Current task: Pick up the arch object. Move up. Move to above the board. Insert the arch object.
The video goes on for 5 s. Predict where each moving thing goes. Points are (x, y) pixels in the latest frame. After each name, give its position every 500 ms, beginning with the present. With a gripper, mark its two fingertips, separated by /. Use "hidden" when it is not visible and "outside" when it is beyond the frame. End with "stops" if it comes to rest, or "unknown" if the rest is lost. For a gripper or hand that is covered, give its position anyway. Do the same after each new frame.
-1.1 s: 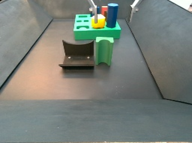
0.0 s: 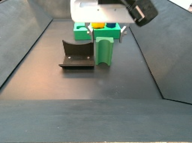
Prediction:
green arch block: (104, 51) (105, 51) (105, 51) (106, 51) (105, 52) (103, 49) (103, 35) (103, 19) (102, 2) hidden hidden
gripper: (94, 41)/(118, 41) (95, 49)/(117, 49) (95, 49)/(117, 49) (100, 49)/(110, 49) (100, 50)/(110, 50) (97, 48)/(108, 48) (98, 36)/(109, 36) (96, 17)/(109, 17) outside outside outside

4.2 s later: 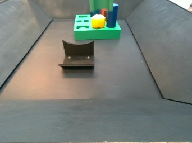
green arch block: (101, 0) hidden hidden hidden hidden hidden hidden hidden hidden hidden (79, 2)
gripper: outside outside outside outside outside outside outside outside outside outside (74, 0)/(83, 0)

